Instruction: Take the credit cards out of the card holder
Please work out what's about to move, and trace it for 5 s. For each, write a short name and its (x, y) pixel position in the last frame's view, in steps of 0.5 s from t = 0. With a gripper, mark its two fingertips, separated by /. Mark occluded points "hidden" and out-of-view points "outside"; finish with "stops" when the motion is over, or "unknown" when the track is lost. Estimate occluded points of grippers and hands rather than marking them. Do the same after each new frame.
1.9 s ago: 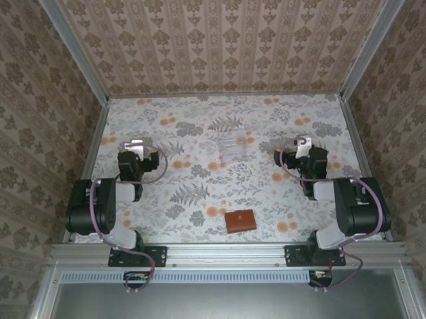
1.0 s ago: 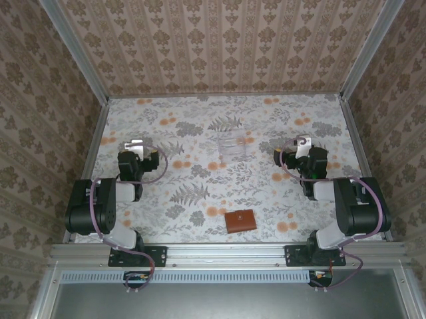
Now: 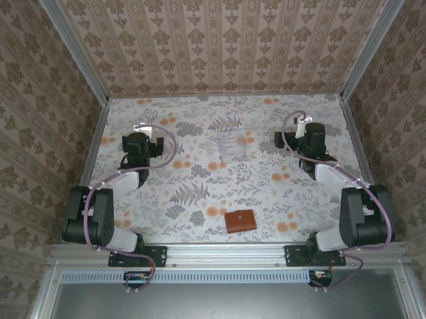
clear acrylic stand: (232, 146) (232, 146) (232, 146) (232, 146) (232, 146) (234, 147) (237, 150) (240, 152) stops
robot's left gripper: (132, 137)/(155, 138) (135, 138)/(159, 136) (139, 147)/(163, 146) (130, 152)/(155, 151) stops
robot's right gripper: (279, 133)/(301, 132) (256, 131)/(269, 131) (245, 130)/(252, 130) (241, 131)/(247, 131) (240, 133)/(243, 133) (244, 135)/(245, 135) (253, 142)/(253, 142) (252, 142)/(255, 142) (247, 141)/(254, 139) (238, 181)/(244, 169) (241, 221)/(239, 197)

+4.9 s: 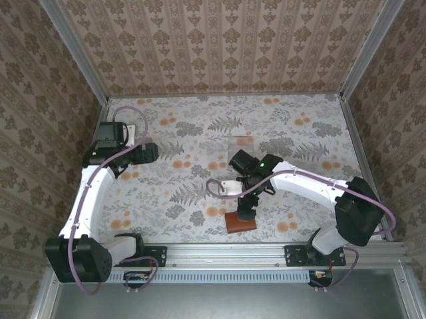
brown leather card holder: (240, 221) (240, 221) (240, 220) (237, 216) (226, 198) (227, 195) (229, 193) stops
robot's left gripper: (129, 154)/(153, 152) (128, 154)/(152, 151) (128, 154)/(152, 151) (128, 154)/(152, 151) (127, 154)/(152, 151) (133, 155)/(157, 151) (167, 164)/(187, 161) (203, 173)/(211, 172) (218, 178)/(218, 178) (221, 181)/(221, 181) (221, 182)/(221, 182)
robot's right gripper: (240, 215)/(239, 194) (241, 229)/(237, 205) (241, 232)/(237, 209) (235, 226)/(237, 208) (219, 198)/(233, 191) (223, 191)/(240, 190) (222, 185)/(243, 184) (233, 187)/(250, 189) (231, 187)/(242, 189) (229, 188)/(241, 190) (228, 190)/(239, 190)

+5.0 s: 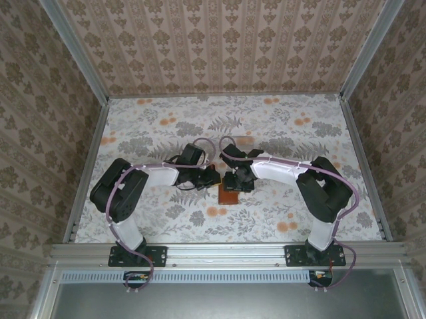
robot's left gripper: (221, 182)/(221, 182) (221, 183)/(221, 183) (220, 183)/(220, 183) (218, 183)/(218, 183) (217, 184)/(217, 184) (216, 184)/(216, 184) (216, 185)/(216, 185) (211, 185)/(222, 183) (213, 186)/(229, 188) (212, 189)/(234, 194) (212, 190)/(233, 195)
robot's right gripper: (228, 190)/(239, 190) (231, 189)/(237, 190) (233, 189)/(237, 190) (234, 187)/(240, 187) (238, 187)/(244, 188) (231, 185)/(244, 186) (237, 185)/(243, 186) (243, 190)/(244, 190) (245, 196)/(245, 196) stops

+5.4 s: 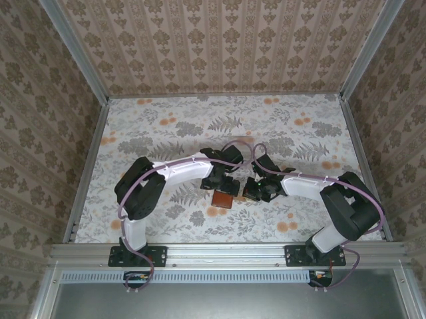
black credit card: hidden (222, 194) (222, 193) (225, 191) (227, 189) (230, 188) stops
robot's left gripper: (211, 188)/(231, 193) (209, 182)/(224, 186) (204, 185)/(208, 186) (208, 184)/(209, 184) (212, 186)/(212, 186) (212, 184)/(213, 184) (213, 185)/(214, 185) (205, 188)/(211, 189) (200, 189)/(210, 192) (199, 181)/(212, 183) (218, 178)/(224, 178)
robot's right gripper: (245, 196)/(245, 196) (245, 195)/(245, 195) (246, 192)/(246, 192) (251, 188)/(251, 188) (256, 188)/(261, 189) (244, 180)/(249, 181) (232, 185)/(237, 187) (233, 187)/(237, 188) (233, 187)/(238, 188) (235, 185)/(240, 187) (236, 185)/(241, 187)

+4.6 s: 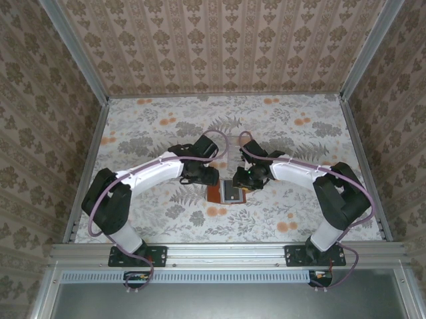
robot's left gripper: (202, 179)/(213, 181) (218, 180)/(225, 180) (216, 189)/(223, 188) stops

